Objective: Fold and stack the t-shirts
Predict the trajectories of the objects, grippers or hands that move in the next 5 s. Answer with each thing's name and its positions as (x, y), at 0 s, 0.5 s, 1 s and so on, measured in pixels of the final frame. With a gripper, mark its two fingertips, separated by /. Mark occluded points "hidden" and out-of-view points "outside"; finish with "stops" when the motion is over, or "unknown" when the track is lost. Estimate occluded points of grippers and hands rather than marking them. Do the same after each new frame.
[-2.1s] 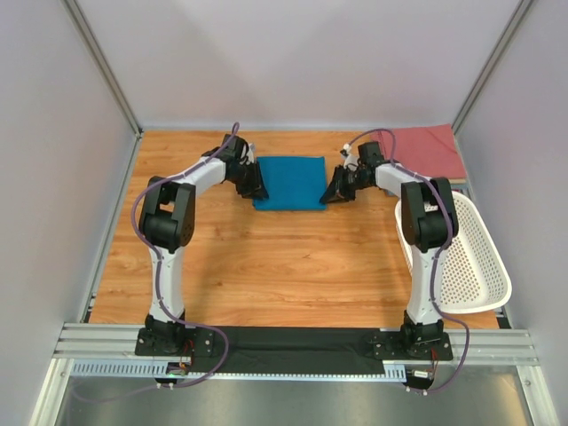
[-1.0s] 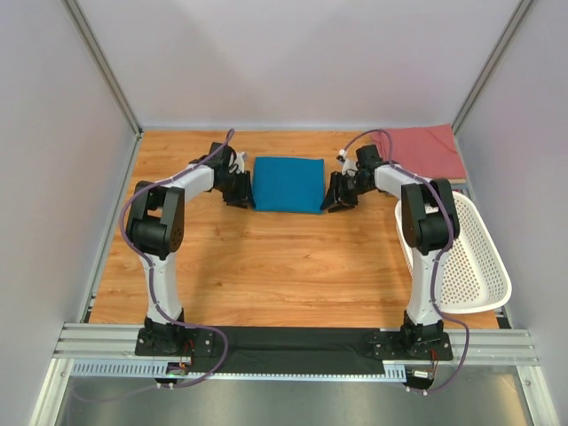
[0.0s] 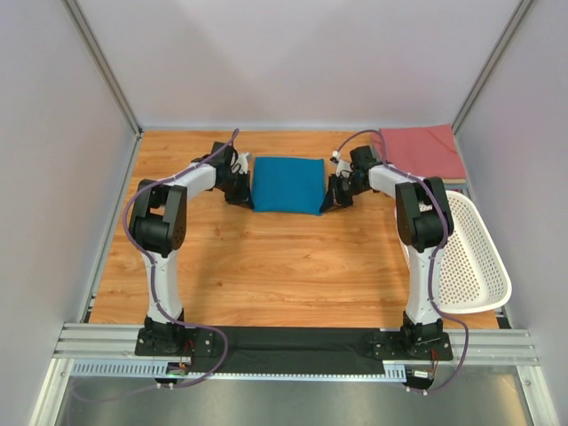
folded blue t-shirt: (288, 185) (288, 186) (295, 192) (294, 192) (294, 193) (294, 193) (294, 193) (294, 193) (295, 193) (306, 189) (328, 183)
robot's left gripper: (253, 207)/(253, 207) (249, 208)/(249, 208) (245, 203)/(245, 203) (254, 200)/(254, 200) (266, 206)/(266, 206) (263, 197)/(264, 196) (254, 194)/(255, 193) (255, 196)/(256, 196) (240, 203)/(241, 202) (224, 217)/(225, 217) (226, 222)/(228, 222)
robot's right gripper: (321, 211)/(321, 211) (324, 212)/(324, 212) (327, 220)/(327, 220) (329, 219)/(334, 220) (326, 180)/(343, 185) (322, 182)/(336, 189) (319, 178)/(332, 186) (318, 179)/(331, 186) (320, 185)/(326, 188) (330, 182)/(330, 182) (350, 164)/(350, 164)

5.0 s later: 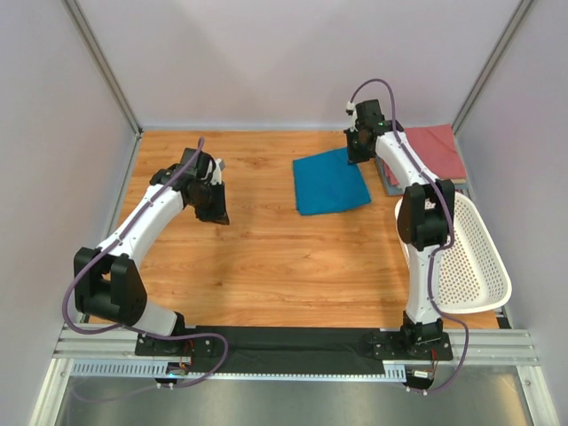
folded blue t-shirt: (331, 182) (392, 163) (423, 160) stops
robot's left gripper: (226, 222)/(228, 222) (226, 222)/(228, 222) (226, 227)/(228, 227) (231, 222)/(234, 222) (238, 185)/(255, 195) (241, 207)/(258, 214) (245, 214)/(261, 219) (246, 220)/(262, 223) stops
robot's right gripper: (353, 162)/(353, 162) (421, 124)/(421, 124) (435, 149)/(457, 151) (444, 110)/(476, 116) (412, 155)/(443, 166) (394, 177)/(418, 188) (423, 152)/(426, 154) (454, 145)/(455, 146) (460, 135)/(461, 136) (462, 130)/(467, 133) (462, 117)/(474, 124)

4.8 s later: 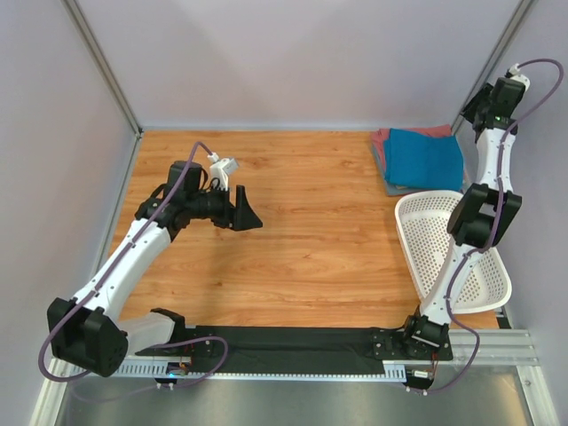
robot's right gripper: (468, 110)/(478, 117) (454, 131)/(464, 136) (454, 138)/(456, 139) (455, 133)/(455, 133) (456, 134)/(458, 135) (462, 120)/(472, 126) (395, 121)/(408, 124) (398, 135)/(401, 136) (384, 126)/(385, 126) (387, 127)/(394, 128) (427, 141)/(441, 146)

